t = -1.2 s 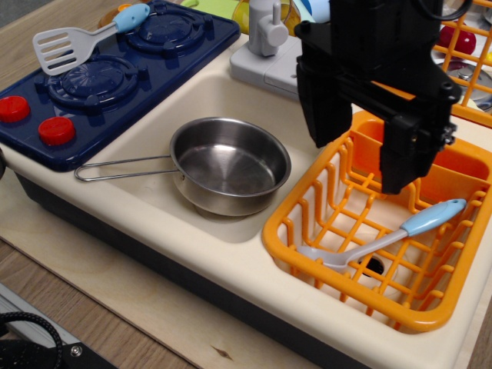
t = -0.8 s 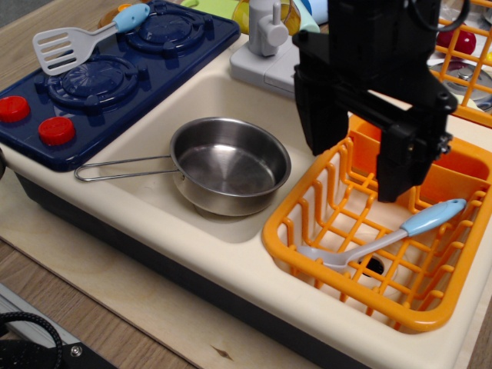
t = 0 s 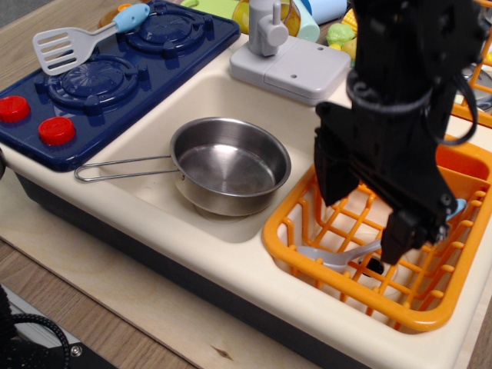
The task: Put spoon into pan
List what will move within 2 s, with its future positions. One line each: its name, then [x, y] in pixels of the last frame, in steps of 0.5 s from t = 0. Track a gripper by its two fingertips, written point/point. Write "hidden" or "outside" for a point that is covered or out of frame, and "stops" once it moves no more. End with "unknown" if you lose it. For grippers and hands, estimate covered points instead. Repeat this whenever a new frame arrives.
grey spoon with blue handle: [383, 238] [382, 238] [380, 242] [382, 200] [384, 158]
black robot gripper: [333, 203]/[392, 261] [337, 229]/[388, 288] [339, 234]/[388, 290] [359, 196]/[392, 236] [379, 158]/[397, 182]

